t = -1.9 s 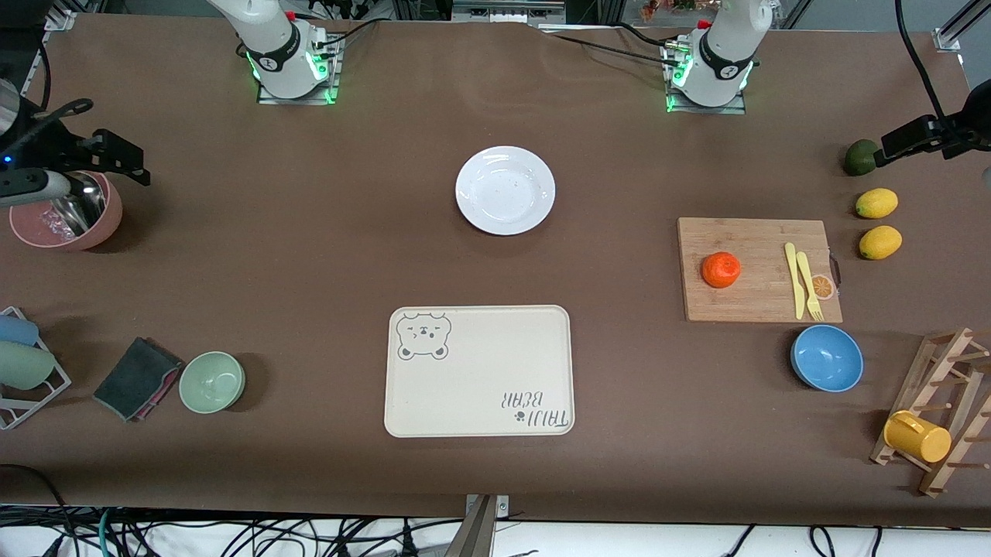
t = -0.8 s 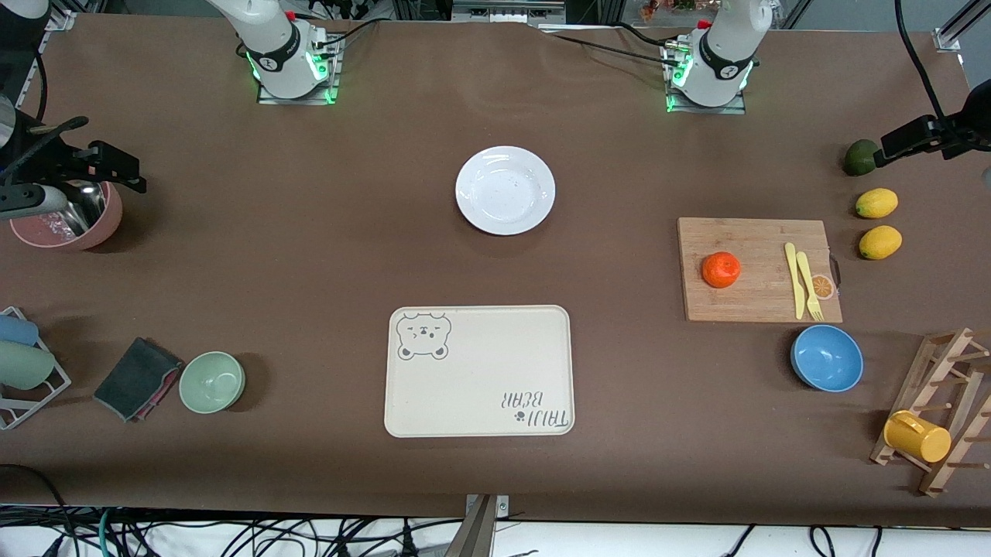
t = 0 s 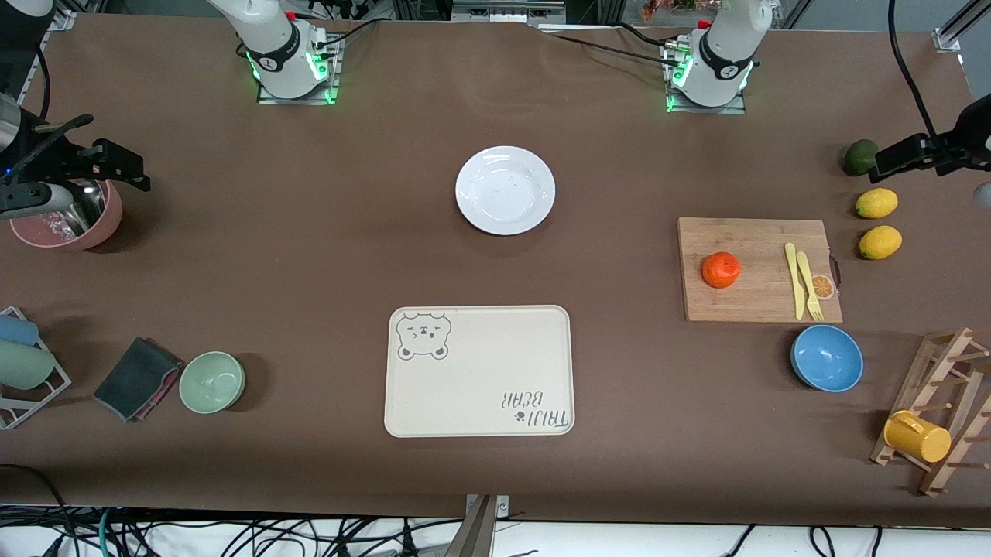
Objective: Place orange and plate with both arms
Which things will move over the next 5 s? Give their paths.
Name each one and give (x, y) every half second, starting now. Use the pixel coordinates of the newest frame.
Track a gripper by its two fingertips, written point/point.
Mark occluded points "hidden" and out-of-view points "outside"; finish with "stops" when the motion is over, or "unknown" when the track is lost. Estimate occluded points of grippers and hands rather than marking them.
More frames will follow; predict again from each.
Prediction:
orange fruit: (720, 269) (720, 269) (720, 269) (719, 269) (715, 270) (706, 272) (660, 261) (580, 227) (540, 200) (514, 189) (506, 190)
robot's left gripper: (873, 176)/(934, 169) (800, 235)/(852, 232) (750, 252)/(796, 251) (719, 272)/(759, 271) (701, 268)/(739, 267) (698, 272)/(727, 271) (638, 259)/(668, 261) (551, 221)/(580, 217) (519, 197)/(548, 191) (496, 187)/(523, 180) (489, 195)/(523, 186)

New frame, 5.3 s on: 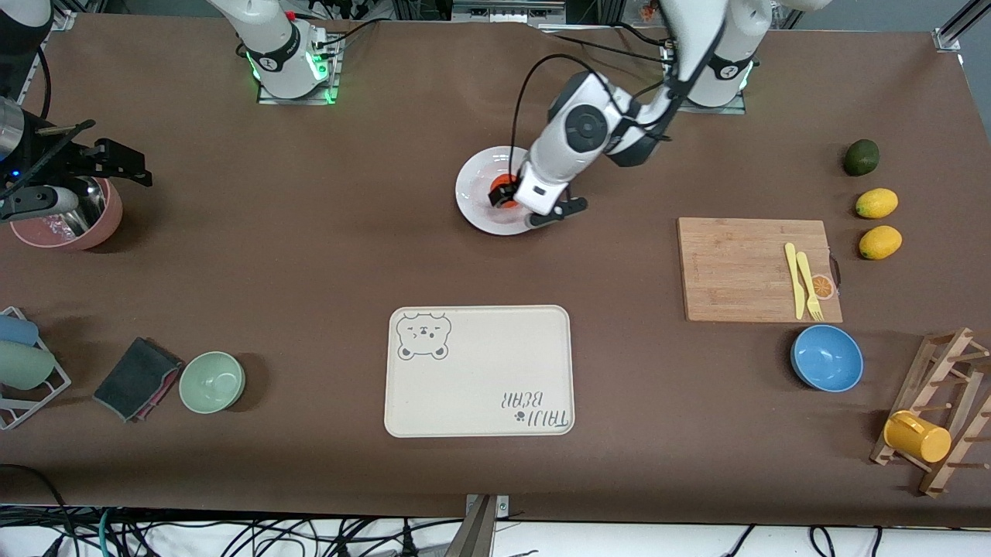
orange fruit: (506, 190) (506, 190) (506, 190) (506, 190) (506, 190) (506, 190) (509, 188) (521, 187) (521, 223) (514, 278) (507, 334)
white plate: (505, 190) (505, 190) (505, 190) (505, 190) (505, 190) (505, 190) (507, 189) (514, 188) (512, 222) (505, 276) (498, 330)
robot's left gripper: (497, 202)/(532, 191) (611, 234)/(649, 215) (704, 246)/(748, 238) (782, 217)/(835, 210) (846, 187)/(905, 176) (852, 188)/(912, 179) (866, 189)/(928, 186) (865, 195)/(928, 193) stops
robot's right gripper: (89, 189)/(147, 180) (107, 181)/(163, 170) (254, 194)/(288, 178) (353, 222)/(374, 211) (432, 218)/(454, 200) (456, 219)/(472, 198) (477, 206)/(485, 196) (481, 203)/(482, 202) (480, 234)/(481, 233) (459, 301)/(460, 301) (458, 344)/(458, 344)

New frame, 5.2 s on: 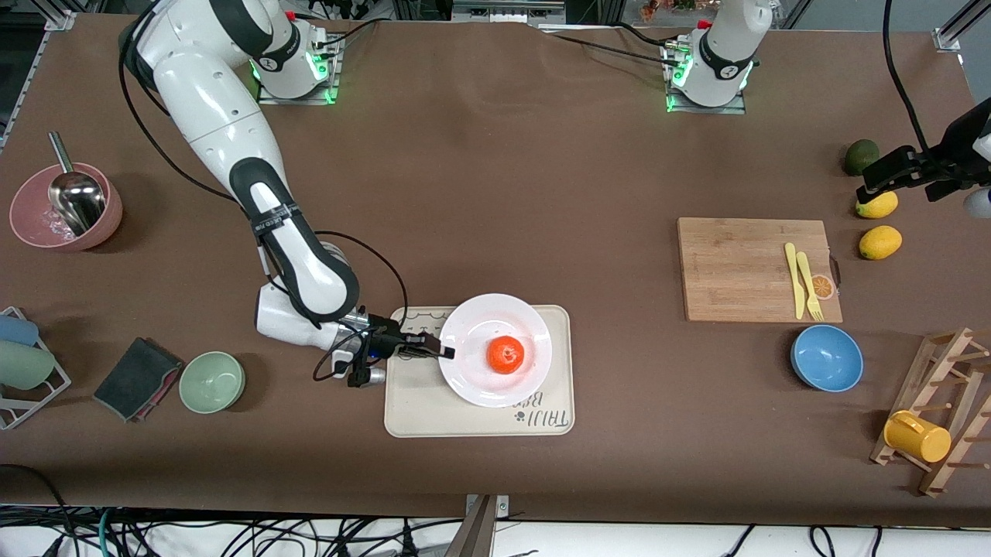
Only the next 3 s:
robot's left gripper: (862, 196)/(925, 194) (862, 196)/(925, 194) (862, 196)/(925, 194) (862, 196)/(925, 194) (861, 196)/(924, 194) (856, 195)/(919, 194) (838, 192)/(902, 193)
robot's right gripper: (453, 354)/(454, 354) (448, 360)/(455, 359) (415, 363)/(444, 353) (360, 341)/(401, 324) (223, 271)/(277, 259) (111, 199)/(177, 195) (92, 190)/(152, 191)

